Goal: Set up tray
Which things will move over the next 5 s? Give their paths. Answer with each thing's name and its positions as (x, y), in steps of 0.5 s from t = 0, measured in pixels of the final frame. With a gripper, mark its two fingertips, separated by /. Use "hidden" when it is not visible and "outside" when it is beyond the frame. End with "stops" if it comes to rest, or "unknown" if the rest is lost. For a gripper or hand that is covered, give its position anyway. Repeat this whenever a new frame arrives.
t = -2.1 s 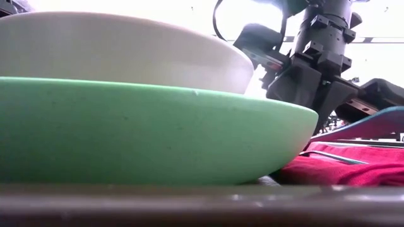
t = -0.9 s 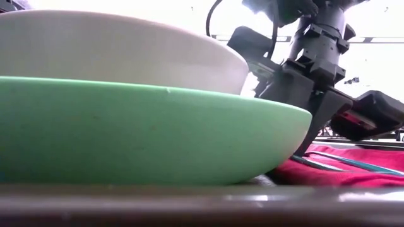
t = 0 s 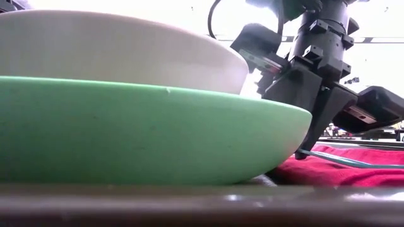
teal metal utensil: (335, 160) (335, 160) (327, 161) (320, 162) stops
robot's right gripper: (289, 149)/(289, 150) (289, 149)/(289, 149) (286, 147)/(293, 151) (283, 145)/(295, 152) (291, 103)/(302, 110) (337, 79)/(347, 83) (364, 93)/(373, 93) (365, 99)/(372, 98) (353, 102)/(359, 101) (361, 105)/(367, 104) (364, 125)/(370, 125)

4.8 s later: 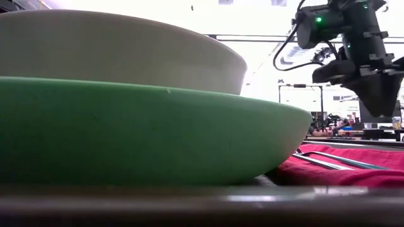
robot's left gripper: (9, 62)/outside (9, 62)/outside (10, 62)/outside (19, 64)/(8, 60) stops
robot's right gripper: (378, 118)/(385, 118) (367, 136)/(376, 137) (352, 137)/(365, 138) (350, 143)/(362, 143) (353, 153)/(365, 152) (353, 156)/(365, 155) (354, 156)/(361, 155) (357, 156)/(359, 156) stops

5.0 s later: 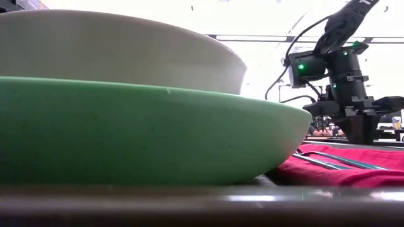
knife with wooden handle: hidden hidden hidden hidden (367, 131) (367, 119) (363, 110) (357, 102) (356, 99) (359, 112) (359, 128)
robot's left gripper: (19, 65)/(8, 62) (19, 65)/(8, 62) (19, 65)/(8, 62) (19, 65)/(8, 62) (19, 65)/(7, 62) (19, 65)/(8, 62) (20, 65)/(9, 62) (19, 67)/(8, 64) (16, 72)/(5, 69) stops
robot's right gripper: (359, 154)/(362, 154) (364, 155)/(367, 155) (370, 154)/(373, 154) (372, 144)/(376, 144) (363, 140)/(366, 140) (355, 123)/(359, 124) (354, 112)/(358, 113) (326, 104)/(331, 106) (334, 106)/(341, 108) (333, 112)/(339, 114) (339, 136)/(346, 137)

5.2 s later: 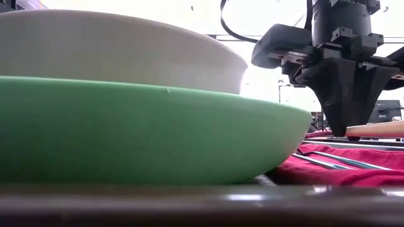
knife with wooden handle: (359, 131) (357, 144) (356, 149) (356, 153) stops
robot's left gripper: (17, 73)/(6, 70) (17, 72)/(6, 70) (17, 72)/(6, 70) (17, 73)/(6, 70) (16, 73)/(5, 70) (16, 73)/(5, 70) (17, 72)/(6, 70) (18, 67)/(7, 64) (16, 45)/(4, 41) outside outside
robot's right gripper: (338, 136)/(345, 137) (340, 149)/(347, 150) (342, 157)/(350, 157) (340, 156)/(351, 157) (339, 154)/(355, 156) (340, 148)/(356, 150) (321, 108)/(334, 112) (303, 95)/(313, 98) (298, 71)/(304, 74) (297, 34)/(301, 38) (314, 17)/(317, 22)

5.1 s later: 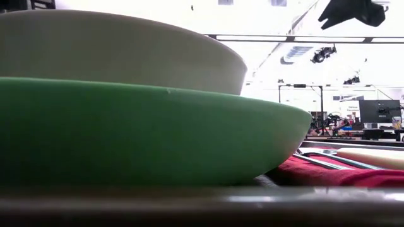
robot's right gripper: (318, 22)/(320, 26) (328, 46)/(330, 51) (337, 54)/(338, 60) (336, 61)/(337, 67) (334, 54)/(335, 60) (326, 26)/(325, 34) (322, 44)/(320, 52) (322, 44)/(320, 52) (322, 46)/(321, 54) (323, 53)/(321, 59) (322, 62)/(320, 67)

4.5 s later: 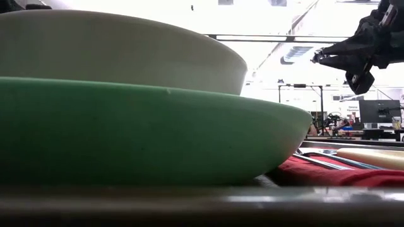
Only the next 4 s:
robot's right gripper: (323, 53)/(321, 59) (322, 62)/(320, 67) (326, 60)/(323, 66) stops

